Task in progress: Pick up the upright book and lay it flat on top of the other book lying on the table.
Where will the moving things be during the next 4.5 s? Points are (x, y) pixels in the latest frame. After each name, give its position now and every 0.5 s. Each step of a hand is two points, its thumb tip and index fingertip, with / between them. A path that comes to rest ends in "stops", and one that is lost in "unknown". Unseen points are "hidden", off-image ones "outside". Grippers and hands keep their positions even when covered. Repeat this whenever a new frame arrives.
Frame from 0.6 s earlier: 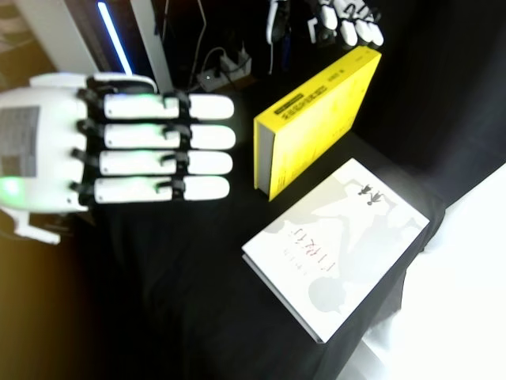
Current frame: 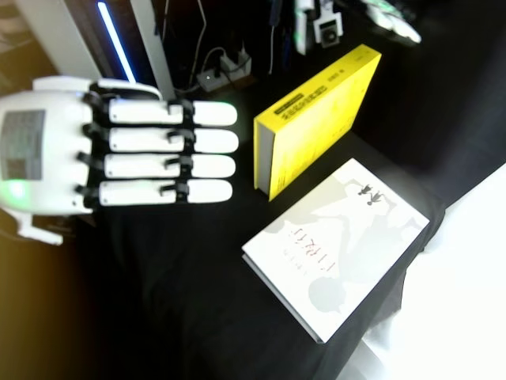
yellow book: (311, 120) (291, 113) (271, 106) (267, 114) (276, 127) (300, 154) (328, 185) (344, 194) (357, 197) (365, 199)
left robot hand: (161, 97)/(236, 114) (184, 70)/(248, 67) (207, 43)/(259, 20) (220, 60)/(266, 37) (216, 81)/(259, 79) (245, 128)/(288, 136) (282, 182)/(325, 197) (240, 131)/(297, 139) (179, 54)/(252, 52) (142, 8)/(225, 0)
right robot hand: (301, 53)/(391, 28) (293, 42)/(352, 31) (285, 31)/(314, 35) outside outside outside (264, 23)/(331, 6) (270, 26)/(339, 6) (278, 29)/(348, 6) (282, 31)/(353, 6)

